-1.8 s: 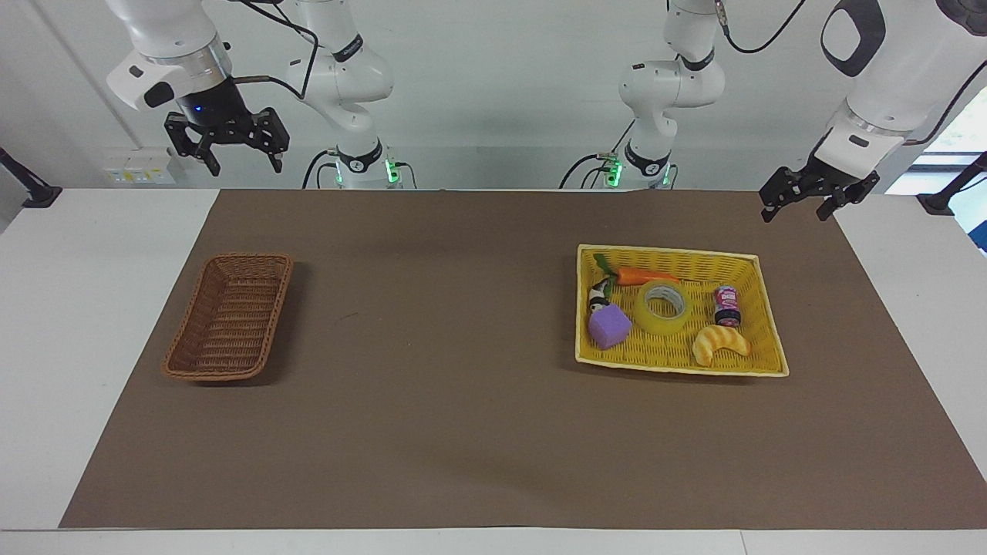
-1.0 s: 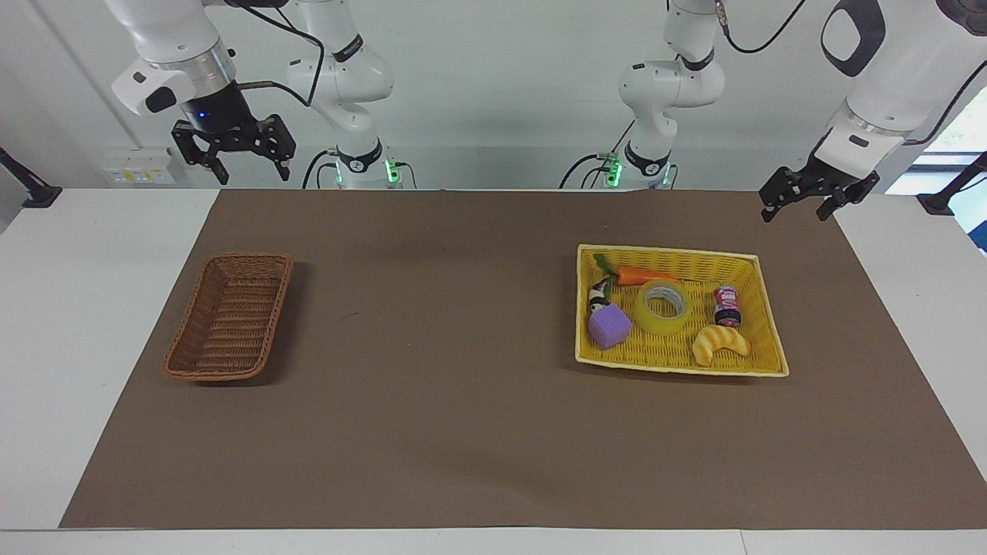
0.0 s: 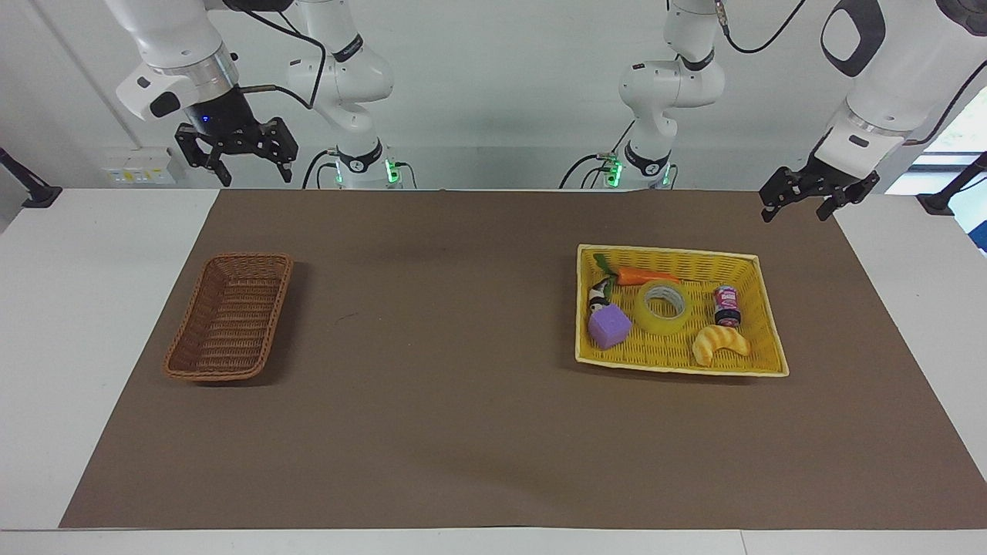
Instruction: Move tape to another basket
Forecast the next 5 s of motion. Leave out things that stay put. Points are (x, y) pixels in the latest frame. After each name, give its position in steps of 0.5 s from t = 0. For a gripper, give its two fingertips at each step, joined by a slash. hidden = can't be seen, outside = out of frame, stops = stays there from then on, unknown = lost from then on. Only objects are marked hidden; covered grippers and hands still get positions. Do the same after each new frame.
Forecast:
robot's left gripper: (769, 217)/(819, 216) (777, 217)/(827, 215) (778, 217)/(827, 215) (779, 220)/(830, 218) (780, 221)/(830, 219) (789, 221)/(838, 218) (765, 239)/(813, 238) (719, 264)/(763, 265) (680, 290)/(718, 287) (673, 303)/(704, 299) (678, 305)/(686, 304)
robot's right gripper: (237, 184)/(293, 180) (243, 192)/(299, 187) (244, 193)/(300, 188) (243, 198)/(299, 193) (243, 204)/(300, 199) (248, 200)/(303, 195) (255, 203)/(310, 197) (260, 212)/(315, 205) stops

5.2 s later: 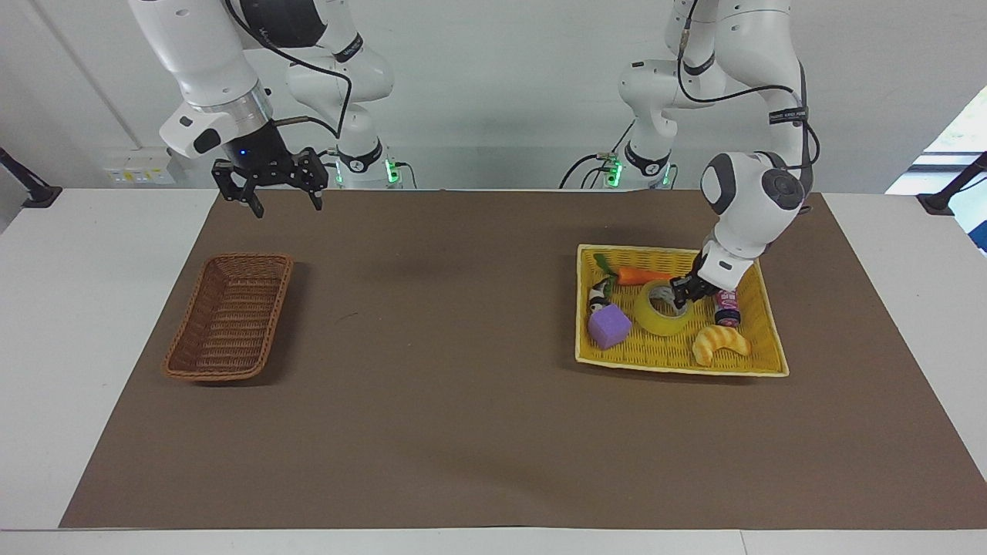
yellow tape roll: (662, 308) (674, 295) (692, 282) (662, 265) (586, 245) (538, 229) (501, 219) (486, 217) stops
robot's left gripper: (678, 303)/(686, 302) (690, 292)/(699, 291) (717, 268)/(727, 267) (660, 258)/(670, 257) (590, 241)/(599, 242) (544, 227)/(553, 229) (518, 220)/(527, 222) (505, 220)/(514, 222) (499, 207)/(525, 217) (552, 204)/(587, 214) (647, 224)/(687, 221)
robot's right gripper: (263, 213)/(317, 206) (290, 214)/(341, 206) (352, 210)/(400, 204) (381, 211)/(427, 205) (432, 215)/(474, 210) (451, 212)/(489, 207) (462, 212)/(495, 210) (472, 216)/(490, 215) (475, 219)/(482, 219) stops

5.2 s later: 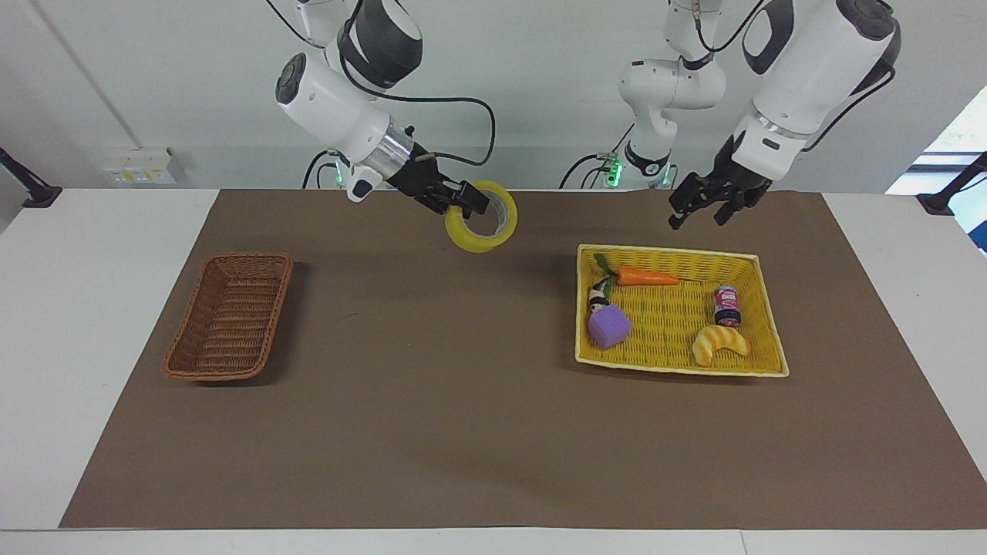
yellow tape roll: (480, 217) (437, 216) (307, 214) (238, 244) (226, 282) (231, 289) (239, 293) (238, 298) (235, 301) (232, 306) (228, 310)
robot's left gripper: (682, 225)/(724, 222) (746, 222)/(793, 220) (758, 206)/(808, 203) (762, 209)/(812, 206) (763, 209)/(813, 208) (768, 210)/(819, 207) stops
robot's right gripper: (472, 219)/(472, 219) (390, 214)/(390, 214) (275, 220)/(275, 220) (217, 244)/(217, 244) (217, 291)/(217, 291) (220, 293)/(220, 293) (233, 299)/(233, 299) (227, 303)/(243, 298) (211, 303)/(248, 292) (195, 308)/(234, 294) (201, 316)/(244, 300)

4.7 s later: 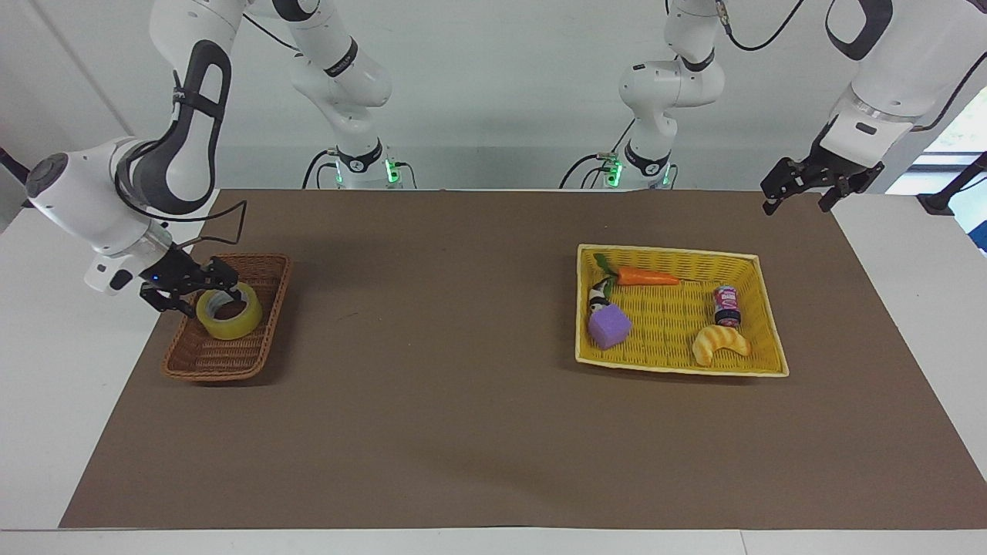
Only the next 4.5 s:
robot's right gripper: (194, 313)/(236, 297) (202, 317)/(244, 301) (244, 317)/(290, 311) (261, 305)/(307, 305) (257, 261)/(304, 263) (211, 192)/(265, 197) (211, 179)/(266, 184) (203, 172)/(260, 176) stops

